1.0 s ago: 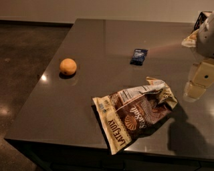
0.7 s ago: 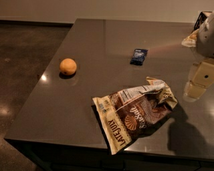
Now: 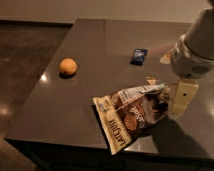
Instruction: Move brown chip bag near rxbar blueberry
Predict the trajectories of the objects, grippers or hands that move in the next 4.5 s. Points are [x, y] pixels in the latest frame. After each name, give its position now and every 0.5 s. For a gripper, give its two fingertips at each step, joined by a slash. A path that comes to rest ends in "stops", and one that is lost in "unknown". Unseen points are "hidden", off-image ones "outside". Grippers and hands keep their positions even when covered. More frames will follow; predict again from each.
brown chip bag: [134, 111] [134, 111] [134, 111] [134, 110] [133, 107] [142, 91] [151, 76] [158, 64] [161, 59] [160, 62]
robot gripper: [173, 117]/[161, 61] [160, 127]/[147, 73] [149, 134]/[136, 79] [142, 128]/[134, 90] [140, 118]/[137, 100] [145, 100]/[142, 86] [149, 83]/[148, 73] [153, 70]/[152, 62] [157, 64]/[156, 57] [159, 67]/[157, 52]

